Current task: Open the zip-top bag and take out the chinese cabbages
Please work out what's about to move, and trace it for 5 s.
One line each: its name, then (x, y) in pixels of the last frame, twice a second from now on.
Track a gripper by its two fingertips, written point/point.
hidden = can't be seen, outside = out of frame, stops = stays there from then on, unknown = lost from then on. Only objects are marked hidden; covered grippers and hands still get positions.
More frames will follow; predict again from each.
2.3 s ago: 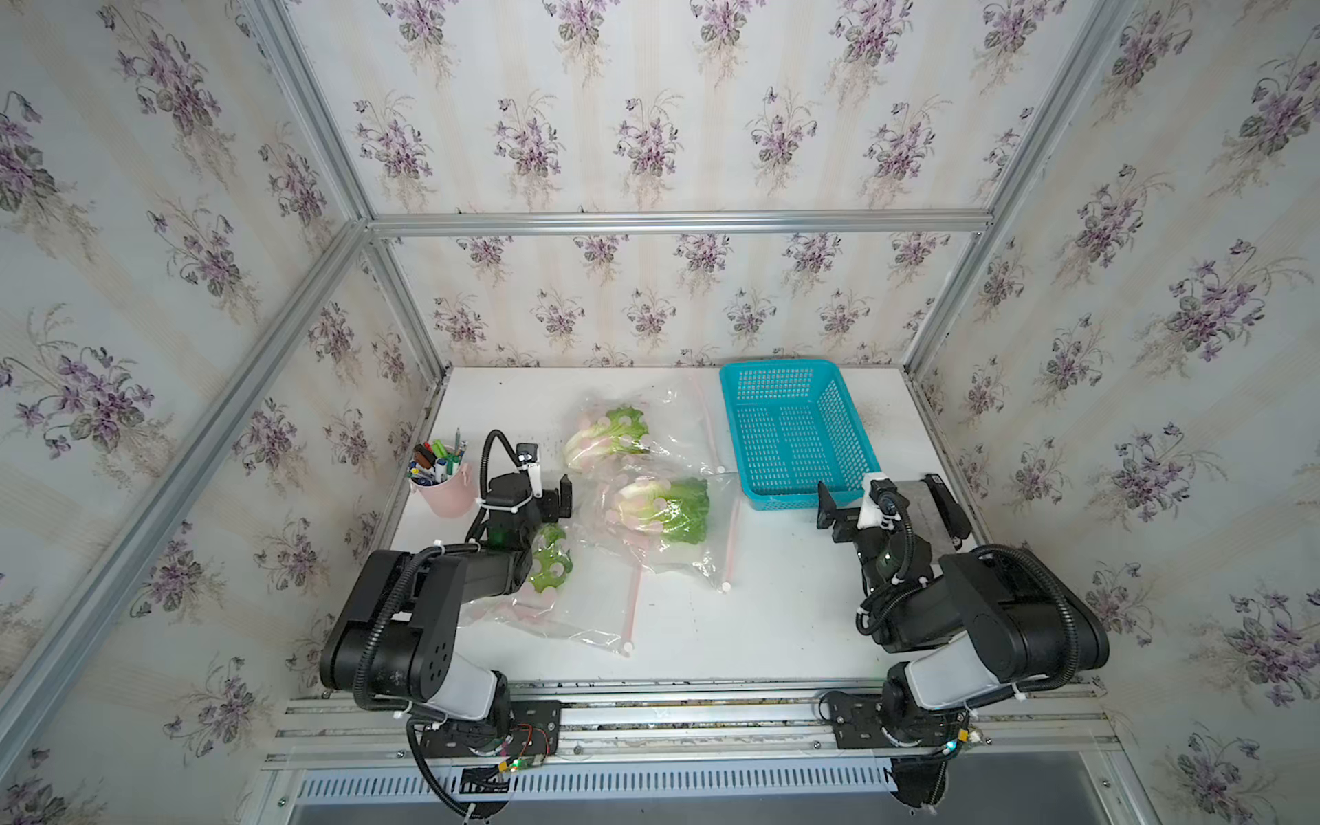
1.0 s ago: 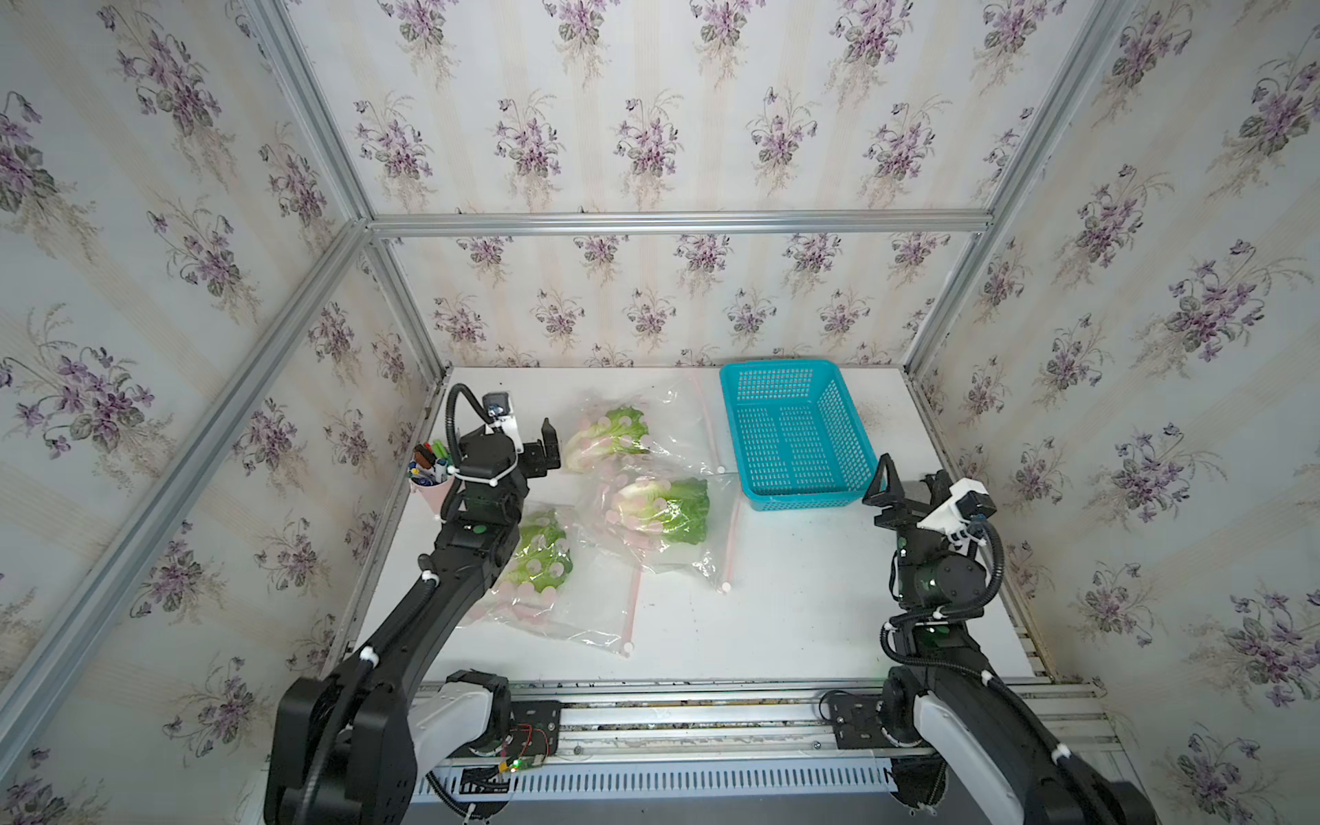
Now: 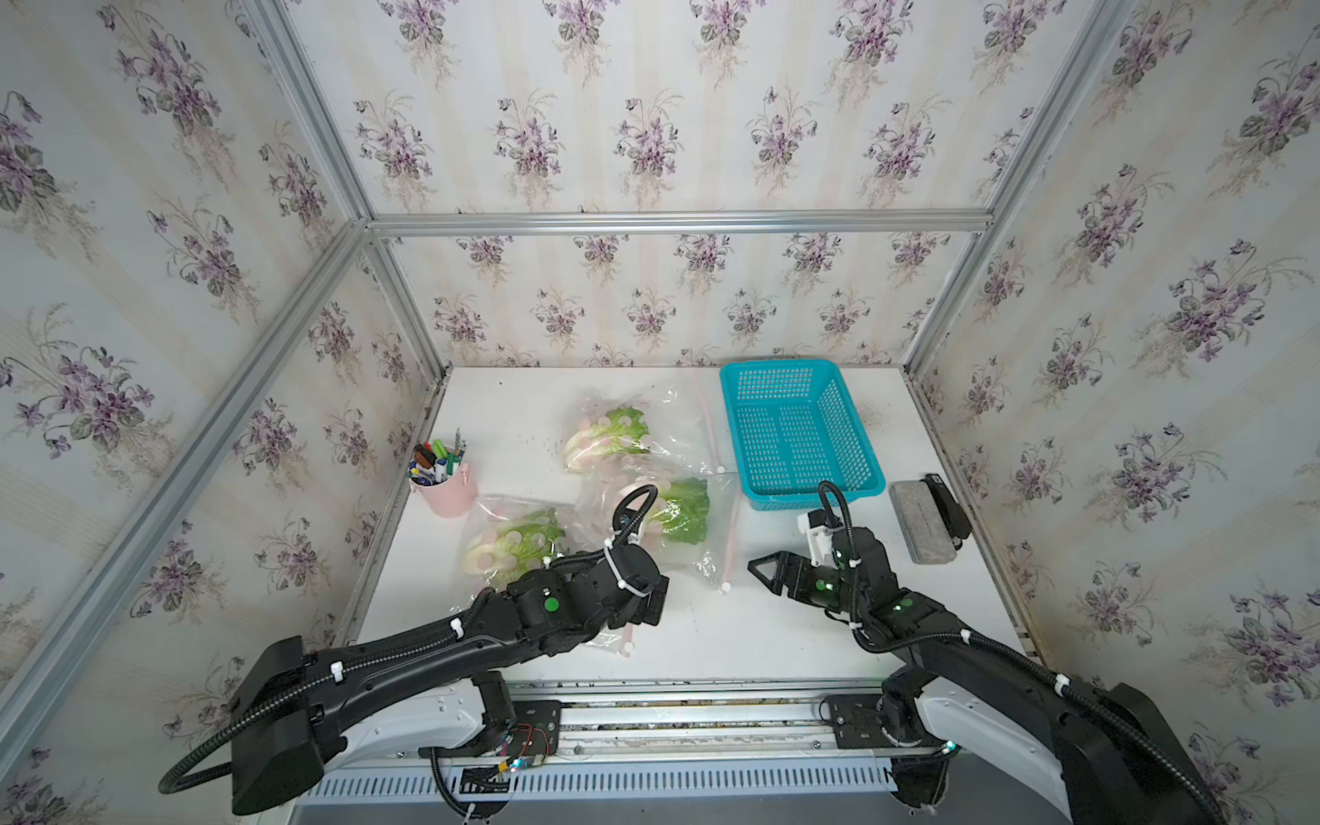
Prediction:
robot's left gripper: (608, 565)/(662, 582) (639, 574)/(684, 613) (659, 593)/(690, 642) (658, 592)/(684, 635) (656, 593)/(681, 636) (671, 586)/(688, 617) (689, 563)/(706, 592) (695, 550)/(706, 568) (688, 549)/(702, 570) (696, 547)/(706, 560) (691, 535)/(700, 545)
robot's right gripper: (752, 565)/(778, 574) (737, 566)/(754, 573) (725, 562)/(738, 568) (718, 553)/(728, 557) (717, 555)/(721, 556) (714, 535)/(715, 536) (720, 520)/(721, 521) (706, 516)/(707, 517) stops

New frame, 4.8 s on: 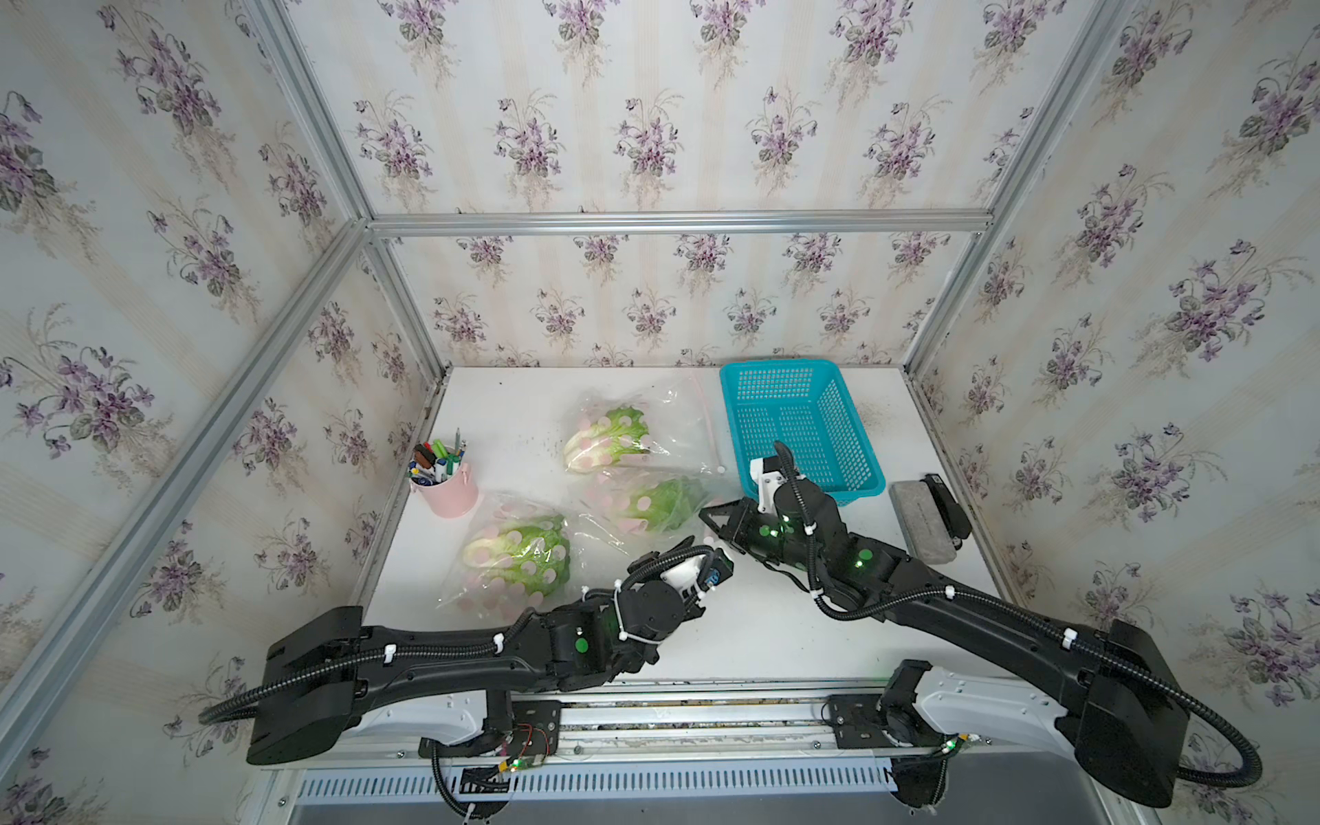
robot's left gripper: (692, 538)/(702, 549) (699, 541)/(700, 542) (678, 532)/(678, 533) (685, 555)/(686, 556) (683, 557)/(683, 558) (682, 556)/(683, 557) (681, 555)/(682, 556) (676, 555)/(677, 556) (676, 541)/(696, 586) (693, 562)/(698, 574) (691, 553)/(696, 563)
robot's right gripper: (702, 513)/(703, 514) (701, 513)/(702, 514) (741, 508)/(758, 508) (731, 545)/(749, 518) (697, 579)/(707, 542) (690, 565)/(695, 547) (688, 556)/(689, 552) (697, 567)/(698, 563) stops

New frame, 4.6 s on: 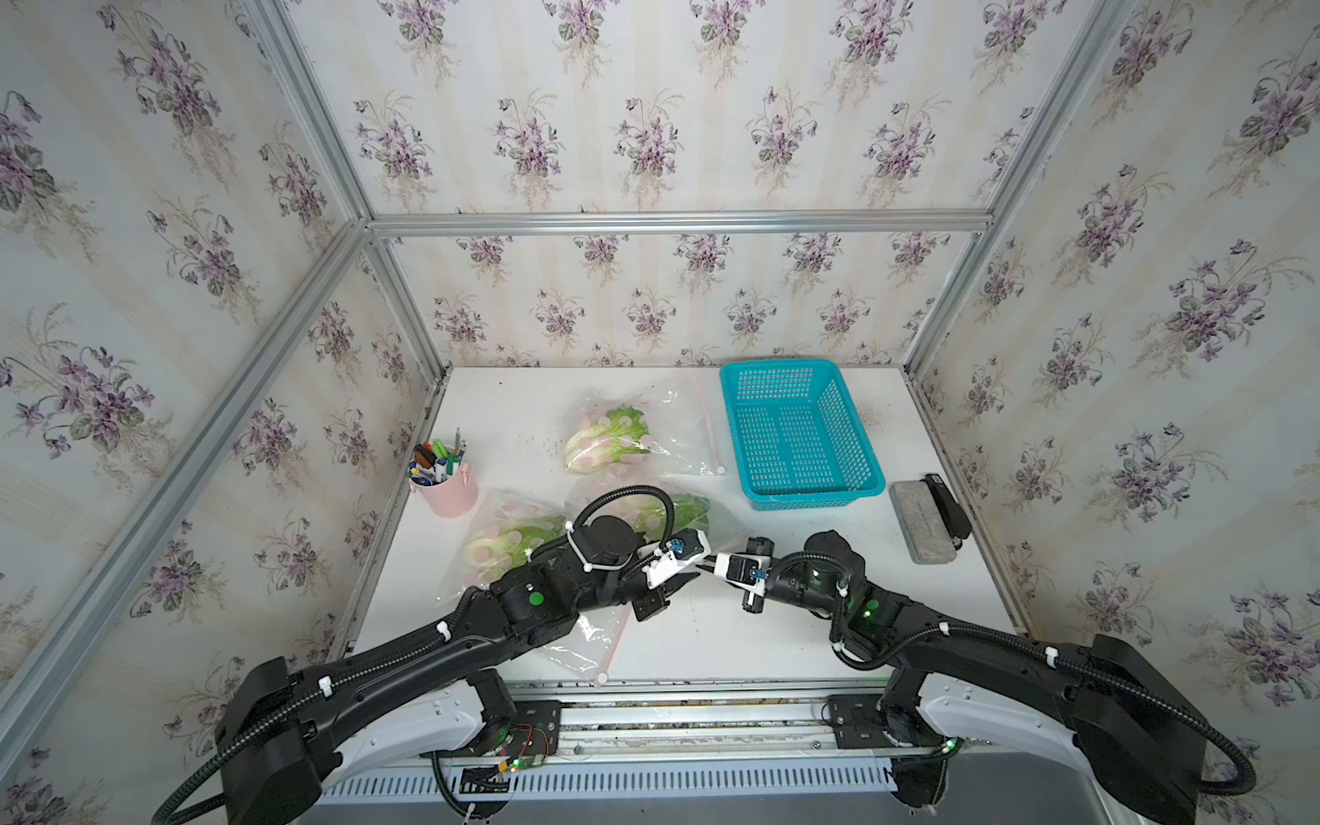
robot's left gripper: (691, 557)/(697, 573) (692, 552)/(696, 561) (697, 561)/(698, 563) (683, 556)/(684, 557) (654, 533)/(655, 534) (621, 498)/(622, 498) (599, 482)/(599, 483) (626, 505)/(627, 506) (634, 540)/(634, 541) (639, 547)/(640, 548) (642, 556)/(643, 556)
robot's right gripper: (698, 563)/(699, 559) (699, 563)/(700, 559) (700, 563)/(701, 559) (700, 563)/(701, 560) (707, 559)/(708, 556) (714, 562)/(716, 559) (719, 559)/(720, 555) (720, 556)/(735, 529) (714, 544)/(715, 543) (696, 580)/(697, 579) (672, 584)/(683, 576)

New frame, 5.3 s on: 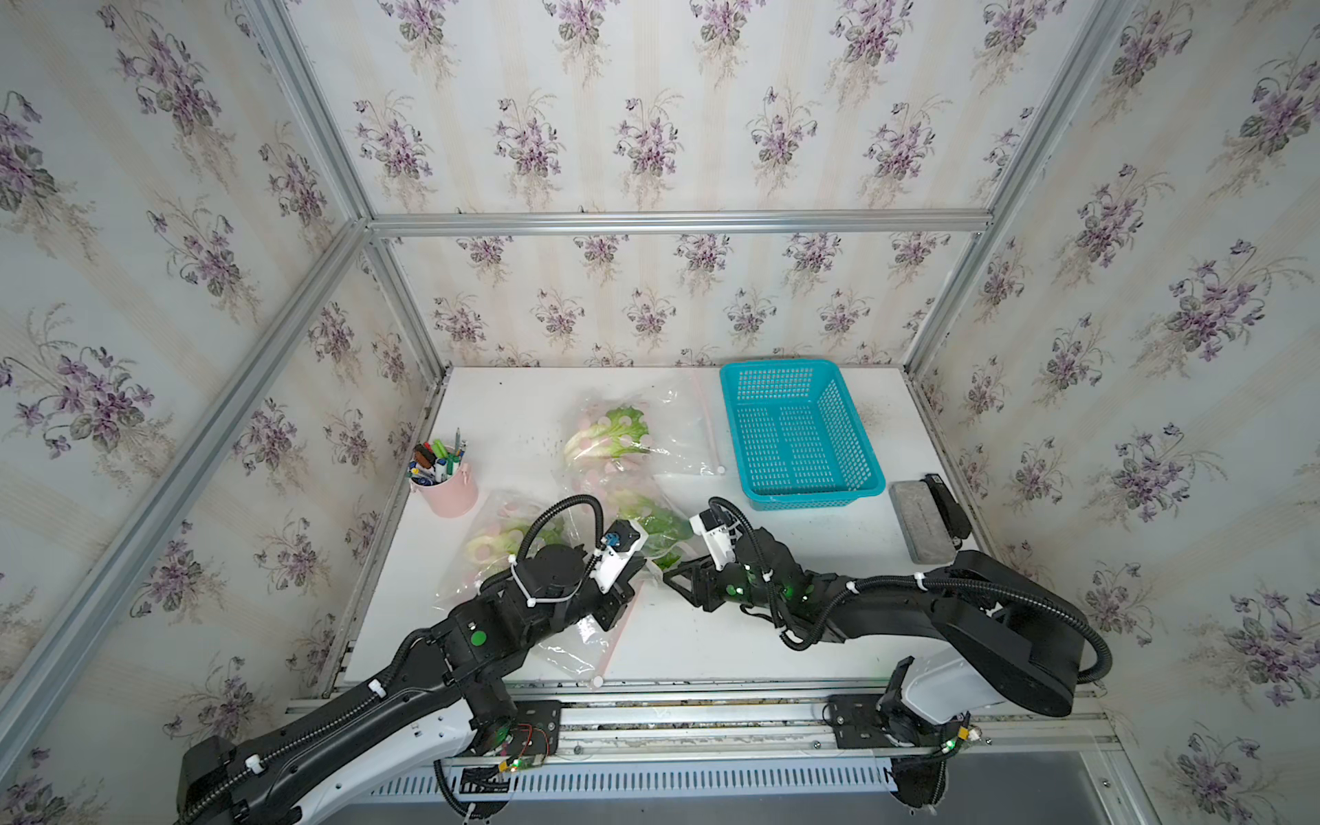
chinese cabbage: (646, 526) (646, 520) (645, 519) (641, 514) (637, 509) (656, 514) (665, 531) (659, 534) (671, 546) (721, 527) (792, 476)
robot's left gripper: (644, 561)/(645, 562) (645, 568)/(646, 569) (648, 570)/(649, 571) (650, 570)/(651, 570) (636, 552)/(652, 568) (550, 475)/(606, 473) (578, 517)/(627, 507) (606, 517)/(609, 516) (574, 514)/(576, 513) (561, 507)/(562, 506) (557, 509)/(558, 508)
robot's right gripper: (666, 576)/(679, 569) (661, 551)/(681, 541) (658, 571)/(678, 561) (643, 549)/(664, 537) (644, 520)/(650, 517) (663, 525)/(665, 524) (672, 539)/(673, 538) (672, 544)/(673, 543) (689, 554)/(690, 554) (742, 536)/(743, 536) (795, 490)/(797, 491)

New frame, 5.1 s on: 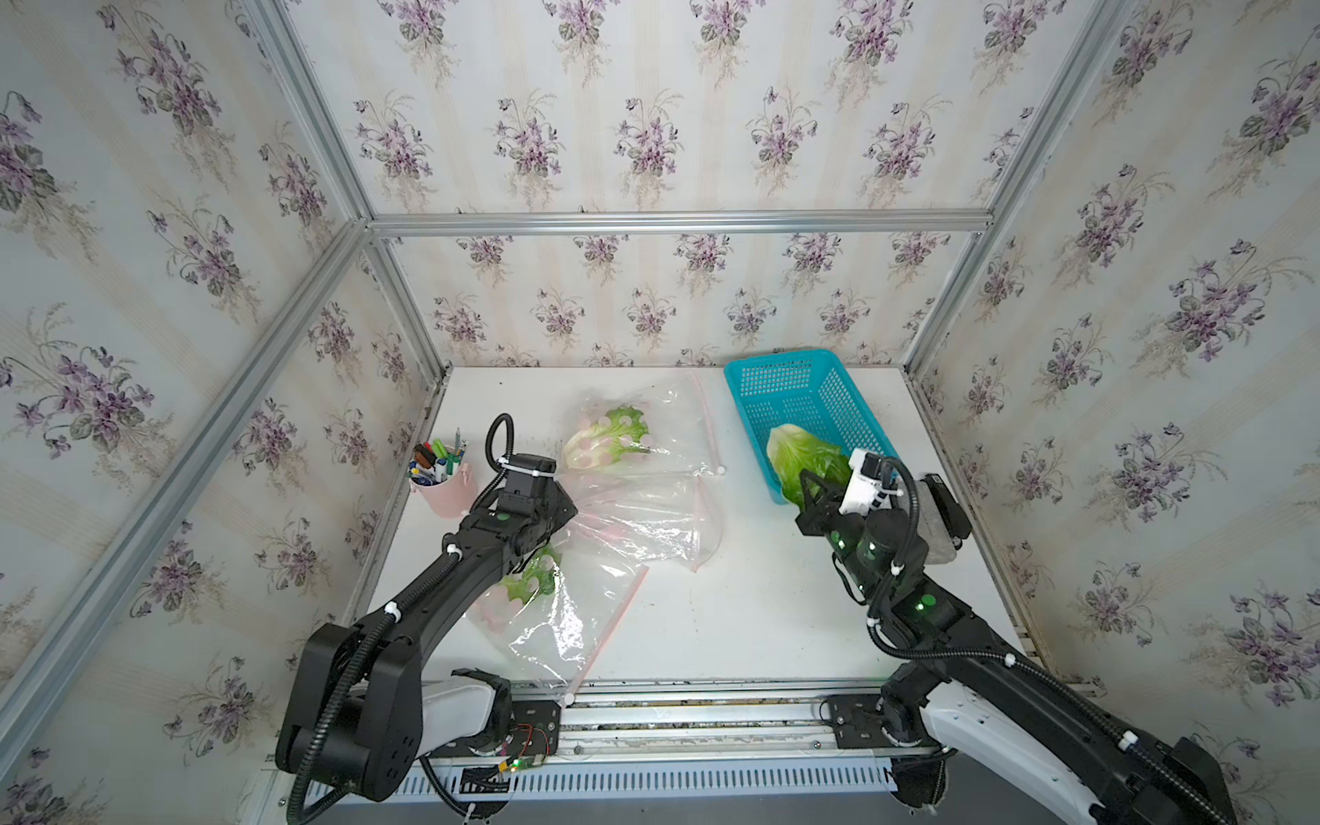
chinese cabbage: (806, 464) (798, 437) (789, 409) (782, 400) (777, 404) stops
robot's left gripper: (557, 508)/(558, 507) (543, 514)/(587, 489) (550, 504)/(594, 483) (552, 504)/(597, 486) (556, 503)/(601, 485) (562, 502)/(607, 485) (566, 507)/(611, 491) (568, 508)/(613, 493) (558, 511)/(604, 496) (542, 551)/(591, 534) (518, 573)/(571, 551)
robot's right gripper: (805, 471)/(807, 471) (817, 391)/(818, 392) (796, 381)/(797, 382) (783, 392)/(784, 393) (775, 390)/(775, 391) (758, 370)/(769, 395) (736, 377)/(760, 406) (742, 394)/(774, 423) (763, 437)/(798, 463) (711, 498)/(740, 491) (655, 606)/(690, 586)

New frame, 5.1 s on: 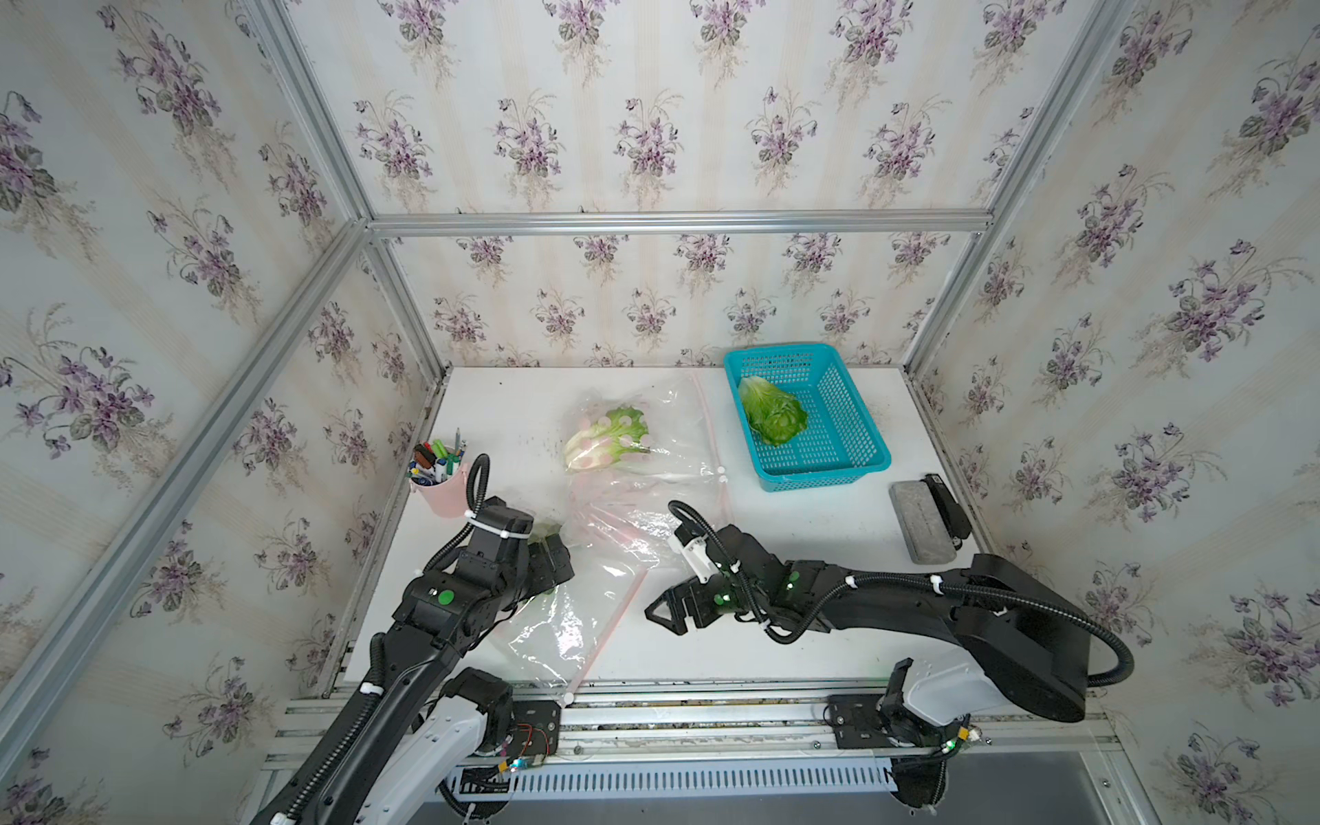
clear zip-top bag: (652, 524) (653, 523) (656, 522) (662, 516) (668, 509) (674, 503) (674, 503) (674, 503) (674, 501) stops
clear zip-top bag: (551, 590) (548, 589) (547, 588) (547, 582) (547, 577) (547, 571) (547, 571) (547, 569) (547, 569) (549, 565) (563, 553)
robot's left gripper: (515, 577)/(567, 554) (507, 596)/(559, 570) (535, 604)/(581, 577) (572, 549)/(617, 525) (581, 620)/(631, 601) (578, 646)/(622, 620) (578, 661)/(624, 635) (579, 640)/(607, 618) (591, 638)/(609, 615) (597, 612)/(598, 611) (606, 570)/(607, 570)
robot's right gripper: (648, 612)/(683, 592) (614, 596)/(652, 586) (626, 590)/(661, 583) (647, 593)/(685, 586) (693, 565)/(729, 565) (715, 564)/(751, 561) (716, 567)/(753, 563) (723, 571)/(760, 567) (723, 571)/(759, 567) (715, 561)/(745, 548) (661, 593)/(683, 546)

